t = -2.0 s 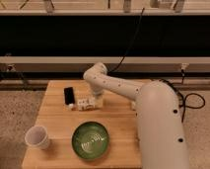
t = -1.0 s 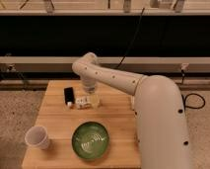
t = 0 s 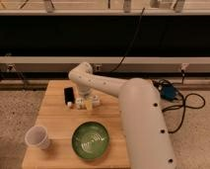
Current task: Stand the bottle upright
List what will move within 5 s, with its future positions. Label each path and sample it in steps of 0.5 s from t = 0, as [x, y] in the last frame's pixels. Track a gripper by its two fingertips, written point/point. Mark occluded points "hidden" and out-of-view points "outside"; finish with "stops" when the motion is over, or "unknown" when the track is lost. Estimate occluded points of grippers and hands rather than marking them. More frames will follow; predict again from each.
clear plastic bottle with white cap: [85, 102] [84, 101] [84, 101] [84, 99] [86, 93] [88, 91] [90, 90] [91, 91] [91, 93] [91, 95] [92, 95]
robot's right gripper: [90, 112]/[84, 97] [89, 111]/[84, 98] [87, 106]/[85, 101] [86, 103]/[86, 103] [88, 97]/[87, 96] [90, 94]/[90, 93] [91, 93]/[91, 92] [92, 96]/[92, 95] [93, 99]/[93, 98] [92, 100]/[91, 99] [90, 99]/[90, 98]

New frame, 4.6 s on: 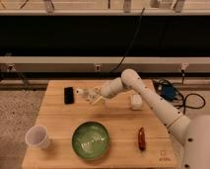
clear plastic bottle with white cap: [91, 96] [92, 95] [92, 94] [93, 94] [96, 92] [99, 90] [100, 90] [101, 89] [103, 89] [104, 89] [105, 89]
robot's right gripper: [91, 100]/[91, 99] [90, 99]/[90, 98] [90, 98]/[90, 96] [92, 96]/[92, 95] [94, 94]/[94, 93] [96, 92]/[97, 91] [98, 91]/[99, 90] [100, 91]/[100, 90] [100, 92]/[101, 90] [100, 96]/[104, 86] [102, 99]/[107, 84]

